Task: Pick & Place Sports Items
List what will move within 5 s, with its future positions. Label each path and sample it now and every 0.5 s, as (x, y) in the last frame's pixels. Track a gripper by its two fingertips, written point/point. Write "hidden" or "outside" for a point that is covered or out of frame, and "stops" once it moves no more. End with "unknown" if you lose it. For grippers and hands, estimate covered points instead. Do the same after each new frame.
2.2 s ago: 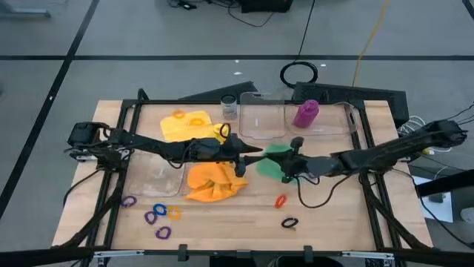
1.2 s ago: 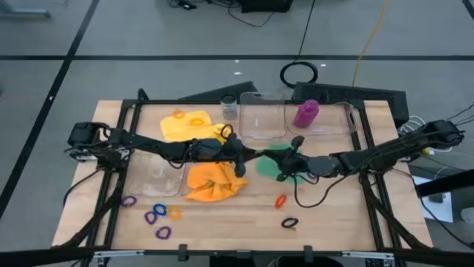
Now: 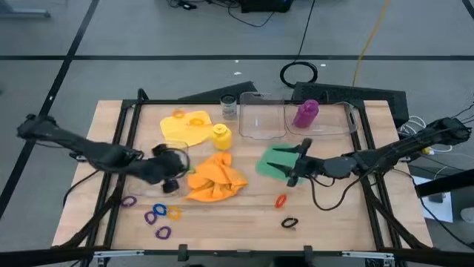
light green hair tie: (190, 171) hidden hidden hidden hidden hidden hidden hidden (173, 175) (173, 175) hidden
left gripper: (187, 169)/(188, 171) (170, 177)/(169, 180) (174, 179)/(173, 182) (178, 178)/(176, 181) (177, 175)/(175, 178) (178, 170)/(173, 178) (178, 160)/(174, 170) (177, 147)/(177, 156) (187, 144)/(188, 154) (219, 171)/(217, 181) (240, 194)/(236, 204)
right gripper: (272, 149)/(266, 163) (267, 159)/(264, 174) (263, 173)/(259, 188) (262, 184)/(259, 198) (264, 188)/(261, 202) (264, 188)/(262, 203) (264, 188)/(262, 203) (264, 187)/(262, 203) (264, 183)/(263, 198) (282, 176)/(280, 190) (305, 170)/(303, 184)

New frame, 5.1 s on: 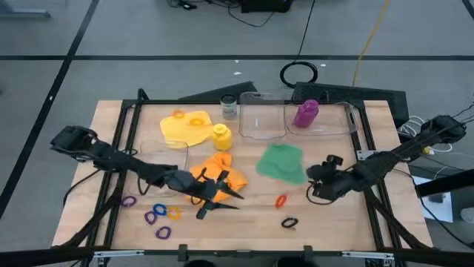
purple hair tie: hidden hidden hidden hidden (278, 174) (269, 166) (264, 165) (263, 164) (262, 162) (262, 160) (259, 158)
left gripper: (244, 199)/(240, 208) (248, 190)/(244, 200) (249, 183)/(247, 193) (250, 181)/(247, 191) (251, 176)/(249, 186) (254, 162)/(254, 171) (257, 159)/(258, 168) (259, 161)/(260, 170) (260, 161)/(262, 169) (262, 162)/(263, 166) (260, 161)/(260, 162)
right gripper: (310, 168)/(308, 182) (311, 168)/(309, 180) (308, 173)/(307, 177) (290, 172)/(290, 175) (274, 170)/(274, 172) (266, 161)/(266, 164) (261, 160)/(261, 162) (261, 158)/(261, 161) (261, 157)/(260, 159) (261, 155)/(260, 158) (263, 154)/(261, 162)

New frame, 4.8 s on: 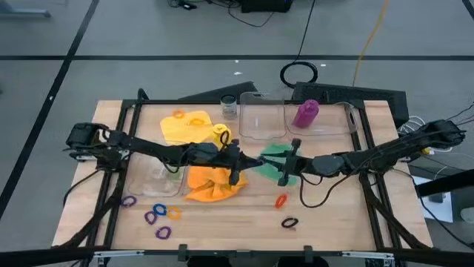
purple hair tie: (261, 159) (255, 156) (216, 154) hidden hidden hidden hidden hidden hidden hidden hidden
left gripper: (262, 162)/(263, 164) (256, 158)/(256, 160) (216, 156)/(216, 158) (191, 160)/(191, 163) (176, 165)/(174, 168) (173, 167)/(172, 171) (175, 166)/(172, 172) (179, 163)/(176, 173) (192, 161)/(190, 172) (224, 168)/(222, 178) (246, 172)/(245, 180)
right gripper: (261, 154)/(260, 158) (267, 153)/(264, 167) (272, 150)/(267, 164) (272, 151)/(267, 163) (272, 152)/(268, 162) (272, 152)/(268, 162) (272, 152)/(268, 162) (272, 152)/(268, 162) (272, 155)/(269, 165) (272, 167)/(272, 178) (273, 178)/(275, 189)

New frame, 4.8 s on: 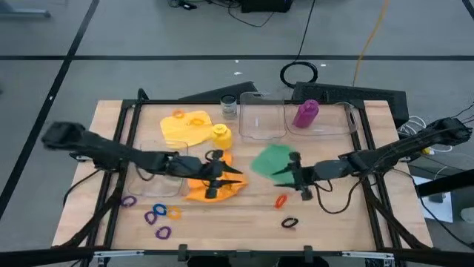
red hair tie: (281, 201) (281, 201) (281, 201) (281, 198) (278, 194) (274, 183) (267, 167) (264, 160) (262, 157) stops
left gripper: (244, 173)/(242, 182) (248, 170)/(248, 178) (248, 170)/(248, 178) (248, 170)/(248, 178) (248, 170)/(248, 178) (249, 169)/(249, 177) (252, 160)/(253, 168) (256, 154)/(257, 161) (259, 153)/(260, 160) stops
right gripper: (272, 174)/(273, 185) (274, 184)/(278, 194) (278, 192)/(281, 202) (280, 195)/(281, 198) (278, 191)/(279, 194) (274, 179)/(275, 182) (270, 163)/(269, 165) (267, 156)/(267, 159) (265, 154)/(265, 156) stops

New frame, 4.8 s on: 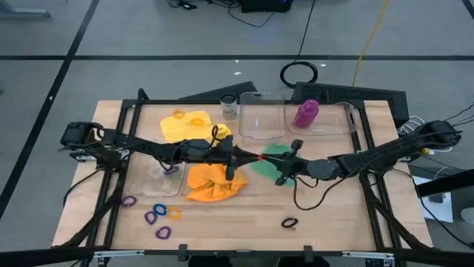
red hair tie: (260, 157) (259, 159) (257, 160) (231, 162) (198, 163) hidden hidden hidden hidden hidden (165, 162)
left gripper: (260, 156)/(260, 159) (259, 156)/(259, 159) (257, 157)/(257, 159) (231, 159)/(231, 161) (198, 162)/(198, 164) (171, 160)/(170, 163) (170, 162)/(168, 165) (172, 159)/(167, 168) (174, 157)/(170, 168) (195, 160)/(192, 171) (216, 171)/(213, 181)
right gripper: (262, 154)/(261, 156) (265, 153)/(263, 159) (268, 152)/(264, 161) (270, 152)/(265, 162) stops

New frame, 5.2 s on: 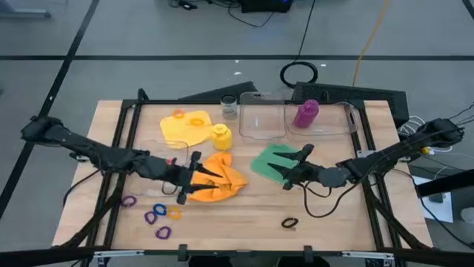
black hair tie: (290, 222) (290, 222) (290, 222) (290, 222) (290, 222) (290, 222) (290, 222) (290, 222) (290, 222) (288, 221) (284, 198)
left gripper: (223, 177)/(219, 187) (228, 176)/(226, 182) (230, 171)/(228, 174) (232, 165)/(231, 172) (231, 156)/(233, 165) (249, 166)/(250, 174) (251, 168)/(251, 177) (248, 168)/(248, 178) stops
right gripper: (273, 153)/(267, 163) (273, 153)/(267, 163) (272, 152)/(267, 163) (272, 151)/(267, 162) (272, 151)/(267, 162) (272, 151)/(267, 162) (274, 169)/(273, 180) (277, 191)/(280, 203) (279, 213)/(288, 225) (284, 219)/(286, 222) (281, 196)/(282, 199)

